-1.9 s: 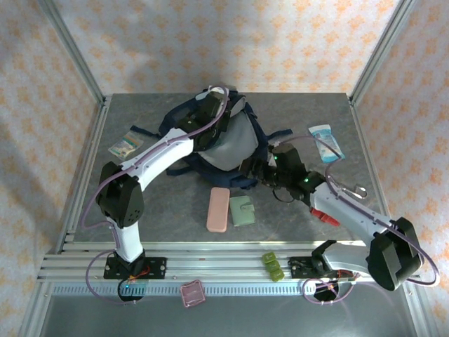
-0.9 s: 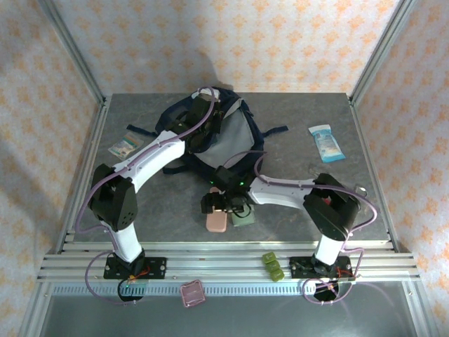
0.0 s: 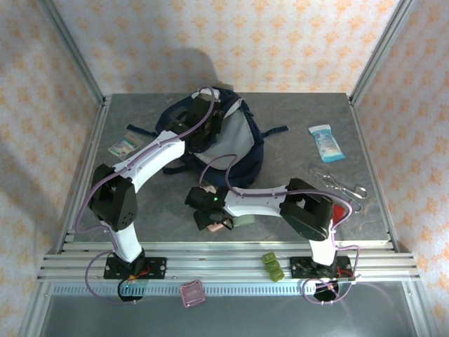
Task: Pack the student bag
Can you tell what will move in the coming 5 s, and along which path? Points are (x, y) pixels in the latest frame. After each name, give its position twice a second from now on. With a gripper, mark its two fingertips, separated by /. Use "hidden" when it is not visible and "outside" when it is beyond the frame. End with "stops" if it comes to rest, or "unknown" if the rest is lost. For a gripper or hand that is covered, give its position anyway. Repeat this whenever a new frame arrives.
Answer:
pink pencil case: (213, 209) (212, 207) (241, 162) (234, 153) (227, 144) (229, 143) (229, 144) (228, 142) (224, 143) hidden hidden
right gripper: (201, 229)/(223, 220) (210, 227)/(226, 218) (234, 185)/(250, 184) (226, 172)/(242, 169) (219, 159)/(234, 154) (229, 156)/(229, 145) (232, 167)/(234, 160) (227, 149)/(230, 142) (228, 141)/(231, 134) (226, 143)/(229, 136) (225, 145)/(227, 138)

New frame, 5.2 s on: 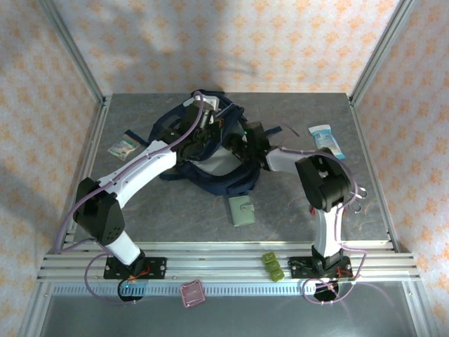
navy backpack: (207, 143) (217, 137) (230, 128) (230, 128) (230, 128) (230, 128) (232, 126) (232, 127) (231, 129) (229, 131) (229, 133)
left gripper: (221, 129)/(220, 133) (233, 123)/(234, 130) (248, 116)/(250, 127) (216, 130)/(221, 141) (219, 133)/(223, 142) (222, 136)/(224, 144) (220, 137)/(222, 141) stops
right gripper: (224, 145)/(227, 138) (235, 162)/(238, 154) (243, 172)/(246, 164) (241, 170)/(245, 162) (243, 171)/(246, 163) (243, 172)/(246, 164) (243, 173)/(247, 164) (241, 170)/(245, 162) (235, 165)/(239, 156) (229, 159)/(233, 150) (228, 156)/(232, 146)

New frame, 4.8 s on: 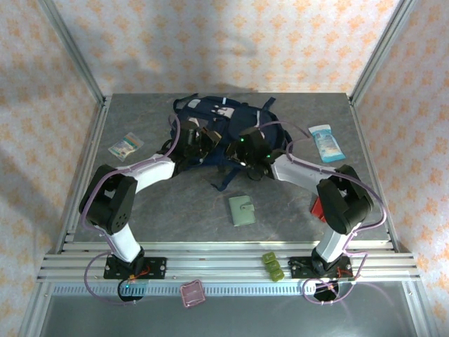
navy backpack: (229, 133) (229, 133) (230, 134) (230, 134) (230, 134) (230, 134) (228, 133) (226, 132) (222, 131) stops
left gripper: (218, 135)/(220, 138) (219, 136)/(221, 139) (220, 136)/(222, 140) (220, 137)/(222, 140) (220, 137)/(222, 140) (220, 137)/(222, 140) (218, 133)/(220, 137) (216, 130)/(218, 133) (214, 137)/(217, 144) (213, 147)/(216, 154) (213, 143)/(215, 147)
right gripper: (225, 155)/(229, 146) (232, 156)/(235, 147) (239, 157)/(241, 148) (243, 161)/(246, 152) (242, 165)/(243, 157) (241, 166)/(241, 160) (246, 167)/(247, 162) (252, 168)/(253, 164) (230, 168)/(231, 162) (217, 167)/(217, 161) (228, 167)/(229, 161)

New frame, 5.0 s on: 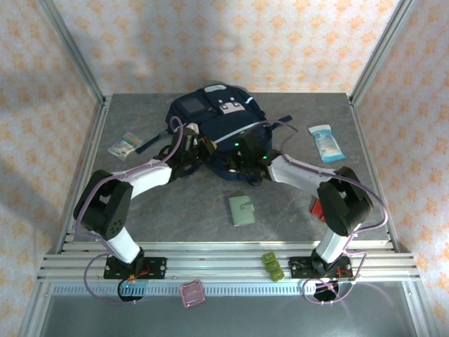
navy backpack: (220, 130) (222, 132) (236, 135) (235, 133) (234, 134) (233, 134) (233, 134) (234, 132) (236, 130) (233, 129) (229, 128)
left gripper: (213, 143)/(215, 147) (210, 142)/(212, 146) (199, 121)/(201, 126) (191, 127)/(195, 136) (195, 134)/(199, 141) (200, 141)/(203, 146) (203, 144)/(205, 149) (204, 141)/(206, 146) (202, 130)/(204, 134) (192, 119)/(195, 124) (191, 131)/(195, 139)
right gripper: (228, 167)/(229, 161) (257, 157)/(258, 152) (230, 168)/(232, 161) (210, 163)/(212, 156) (226, 163)/(227, 157) (241, 163)/(243, 158) (253, 159)/(254, 154) (259, 151)/(261, 147) (262, 157)/(264, 152) (253, 163)/(256, 155) (231, 146)/(235, 138)

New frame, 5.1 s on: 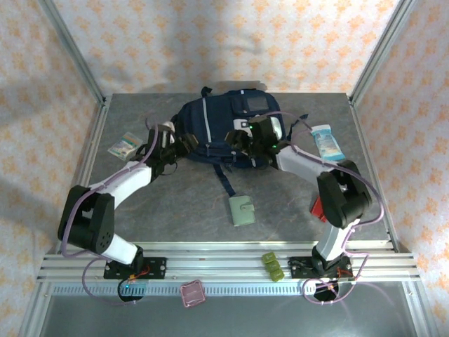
left gripper: (194, 136)/(198, 145) (194, 146)/(199, 154) (194, 146)/(199, 154) (194, 147)/(199, 156) (198, 145)/(202, 154) (209, 141)/(212, 150) (214, 141)/(216, 150) (219, 142)/(220, 150) (219, 143)/(219, 150) (217, 144)/(217, 149) (215, 146)/(215, 149)
right gripper: (226, 142)/(230, 133) (232, 147)/(223, 131) (229, 141)/(224, 128) (224, 133)/(222, 127) (229, 136)/(226, 130) (234, 138)/(231, 131) stops

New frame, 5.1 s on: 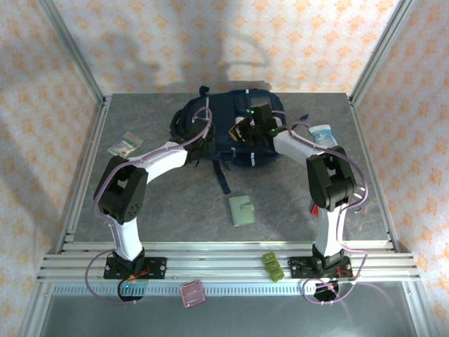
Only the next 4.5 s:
left gripper: (215, 146)/(215, 150) (203, 146)/(203, 149) (210, 155)/(210, 159) (219, 159)/(219, 163) (217, 159)/(216, 163) (208, 157)/(208, 161) (209, 155)/(209, 158) (225, 162)/(225, 165) stops
right gripper: (234, 138)/(230, 132) (233, 140)/(229, 134) (237, 143)/(231, 136) (240, 156)/(229, 144) (234, 155)/(224, 144) (230, 154)/(224, 147) (234, 151)/(227, 144) (245, 146)/(238, 138) (242, 158)/(232, 146) (239, 164)/(229, 152)

